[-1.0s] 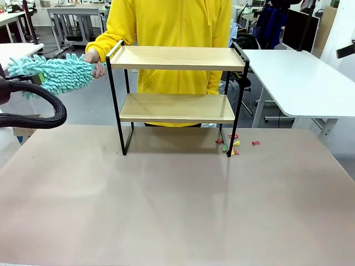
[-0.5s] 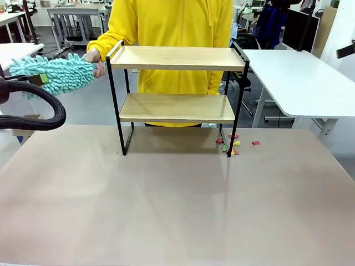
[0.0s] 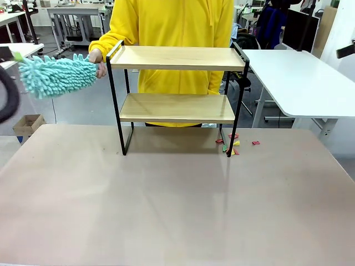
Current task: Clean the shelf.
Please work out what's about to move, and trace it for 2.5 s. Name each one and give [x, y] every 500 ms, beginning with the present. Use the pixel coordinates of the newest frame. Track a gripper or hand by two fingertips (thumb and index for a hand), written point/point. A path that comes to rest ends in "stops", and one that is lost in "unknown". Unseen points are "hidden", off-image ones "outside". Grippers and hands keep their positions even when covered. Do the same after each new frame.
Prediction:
teal microfiber duster: [60, 75] [64, 76] [66, 76] [69, 76] [54, 72] [92, 104]
human hand: [90, 62]/[97, 74] [94, 62]/[100, 73] [96, 62]/[101, 73] [101, 65]/[106, 77] [91, 65]/[93, 76] [90, 81]/[97, 84]
robot's left gripper: [14, 52]/outside outside outside stops

